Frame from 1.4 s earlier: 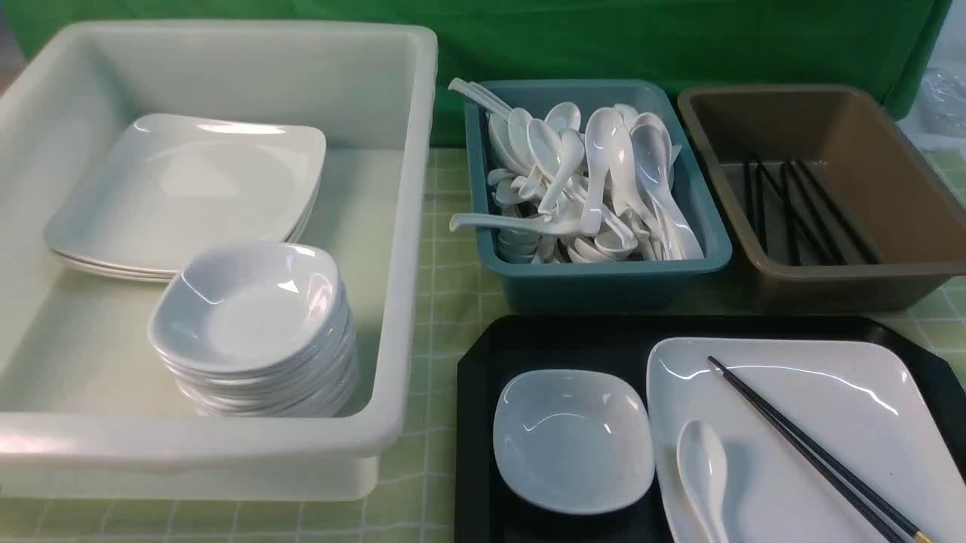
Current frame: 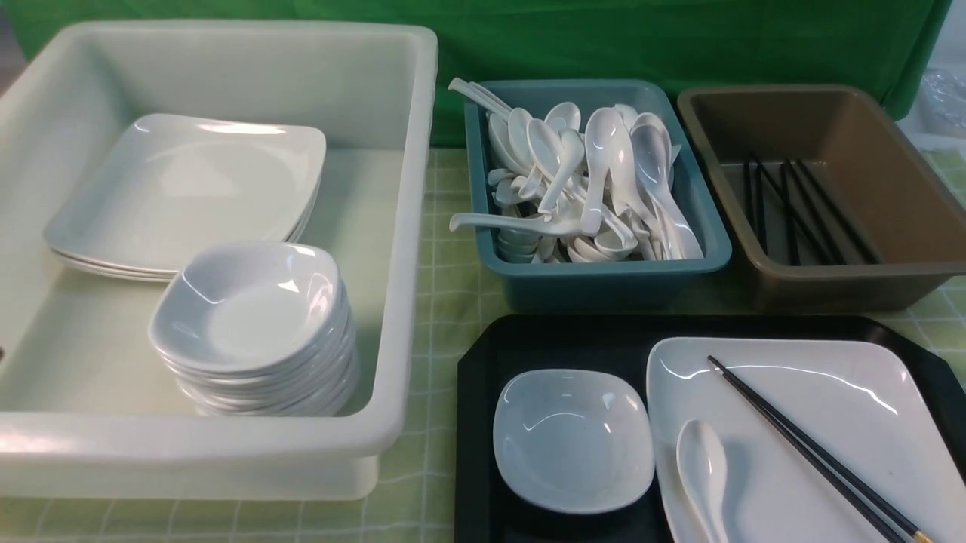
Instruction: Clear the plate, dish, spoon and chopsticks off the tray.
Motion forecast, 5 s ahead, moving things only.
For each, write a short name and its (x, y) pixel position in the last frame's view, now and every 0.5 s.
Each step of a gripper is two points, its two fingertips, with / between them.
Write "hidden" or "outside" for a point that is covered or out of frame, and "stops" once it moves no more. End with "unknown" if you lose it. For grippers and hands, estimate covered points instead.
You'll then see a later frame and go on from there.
pair of black chopsticks: (826, 459) (826, 459) (826, 459) (826, 459) (826, 459) (825, 459) (824, 460) (843, 397) (839, 206) (836, 183) (823, 216)
robot's left gripper: outside (300, 359)/(303, 360) (336, 361)/(338, 363) (307, 340)/(310, 342) (290, 353)/(292, 356) (292, 371)/(295, 375) (292, 371)/(295, 375) (283, 321)/(286, 325) (286, 303)/(289, 305) (283, 287)/(286, 290) (280, 298)/(284, 301)
robot's right gripper: outside outside outside (934, 473)/outside (837, 513)/(888, 476) (838, 517)/(882, 486) (858, 510)/(865, 505) (863, 486)/(870, 482) (826, 195)/(833, 196) (829, 166)/(864, 173) (822, 210)/(851, 208)

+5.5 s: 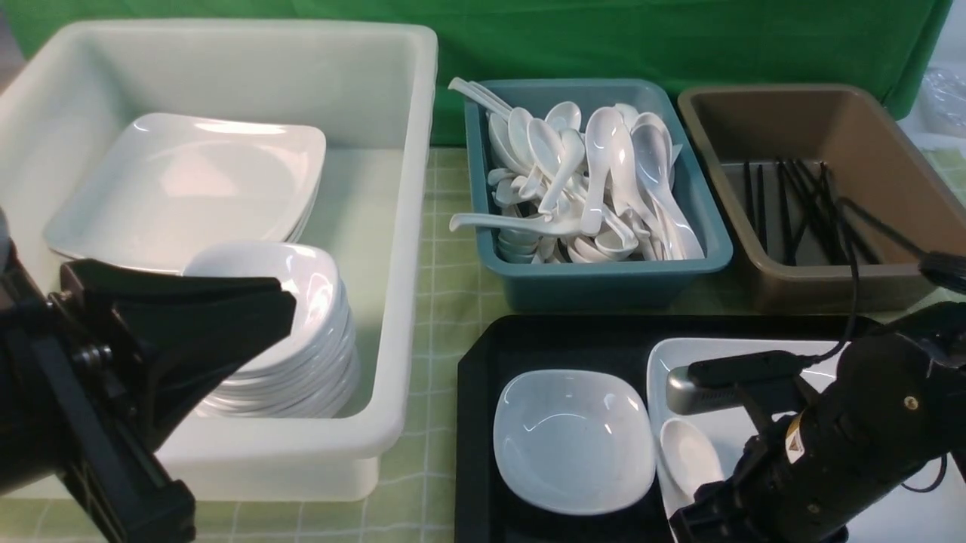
white soup spoon: (700, 481) (700, 475) (657, 121) (615, 132) (573, 144) (565, 146) (565, 146) (565, 146) hidden (565, 146) (565, 146)
small white dish: (574, 440) (574, 440) (574, 440) (574, 440) (574, 440) (574, 440) (574, 440) (577, 428) (520, 254) (298, 259) (244, 299)
robot's left gripper: (280, 304)/(283, 307) (281, 309)/(284, 312) (257, 237)/(261, 240) (260, 244)/(264, 247) (267, 261)/(270, 264) (444, 436)/(447, 440) (606, 487)/(622, 534) (615, 487)/(621, 508) (622, 340)/(624, 344) (258, 314)/(260, 318) (247, 299)/(293, 364)
robot's right gripper: outside/(759, 541) (710, 533)/(728, 526) (633, 141)/(650, 140) (565, 101)/(594, 103) (681, 161)/(701, 155) (856, 481)/(878, 470) outside outside outside outside (932, 417)/outside

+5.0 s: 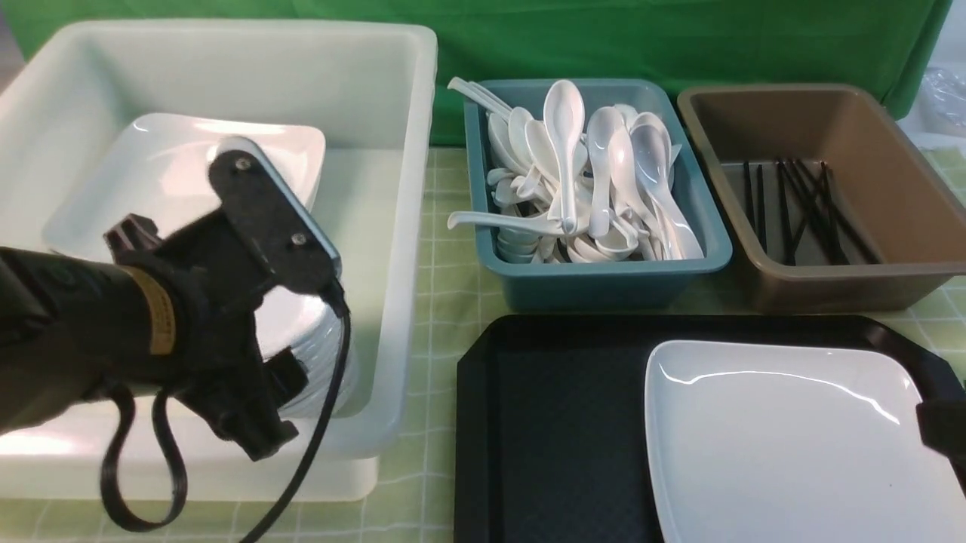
white square plate: (804, 454) (804, 454) (804, 454) (804, 454) (804, 454) (804, 451) (783, 434) (625, 313) (312, 71) (118, 33) (140, 83)
robot's left gripper: (247, 299)/(293, 364) (428, 414)/(431, 424) (513, 479)/(514, 486) (359, 389)/(362, 399) (323, 416)/(326, 426) (322, 414)/(326, 425) (322, 414)/(326, 425) (279, 376)/(283, 385) outside outside outside
robot's right gripper: (932, 417)/outside outside (930, 508)/(948, 497) outside outside/(724, 538) outside (714, 527)/(723, 515) (699, 414)/(706, 405) (430, 109)/(432, 95) (203, 84)/(203, 75) (230, 176)/(230, 169)

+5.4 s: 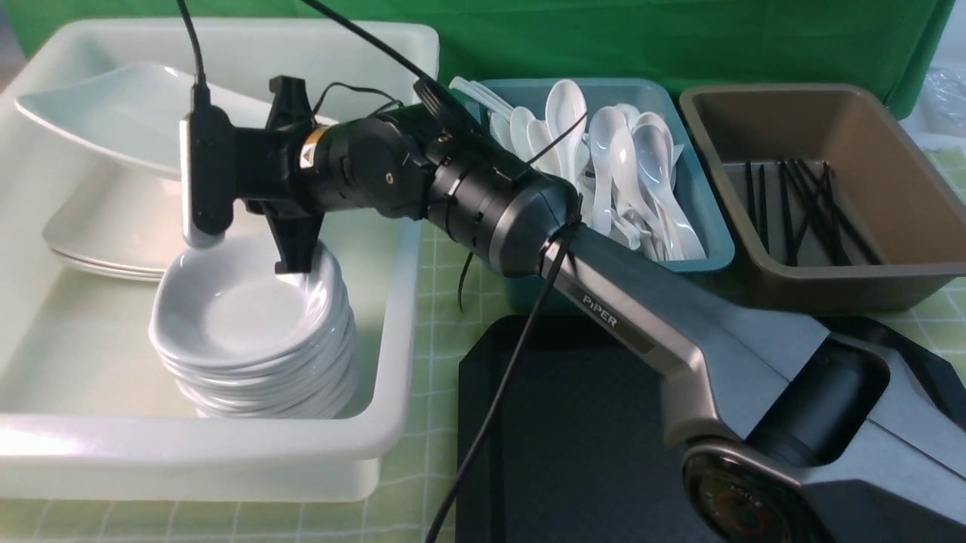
white square plate: (159, 124) (190, 158) (186, 176) (184, 187) stops
robot's left gripper: outside outside outside (91, 291)/(97, 299) (261, 424)/(267, 435) (303, 505)/(309, 517) (310, 530)/outside (311, 533)/outside (310, 531)/outside (278, 482)/(290, 505) outside
robot's right gripper: (240, 187)/(240, 178) (242, 187)/(246, 158) (243, 178)/(255, 118) (368, 16)/(374, 11) (692, 237)/(698, 231) (809, 264)/(820, 252) outside outside outside outside outside

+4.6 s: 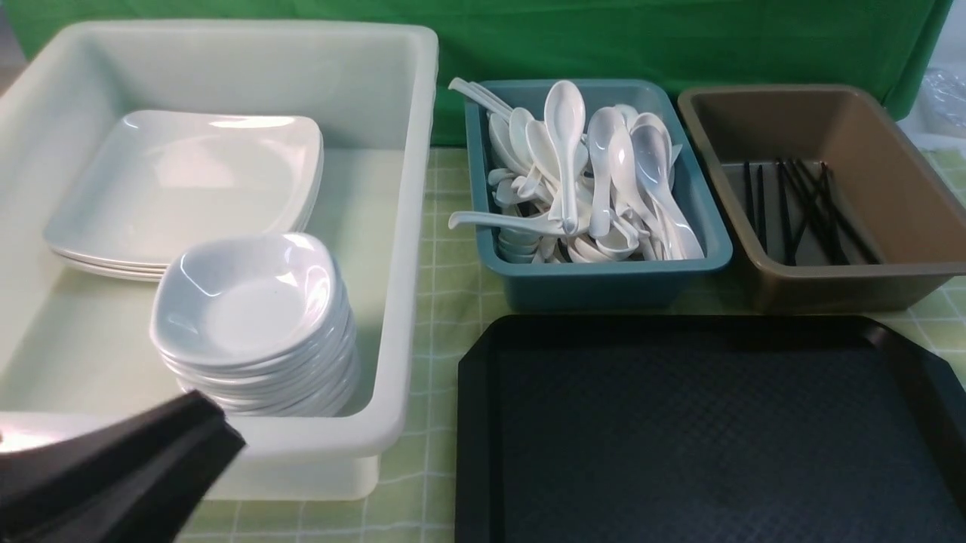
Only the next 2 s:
robot's left gripper: (214, 415)/(228, 434) outside outside (10, 486)/(14, 486) (9, 485)/(13, 485)

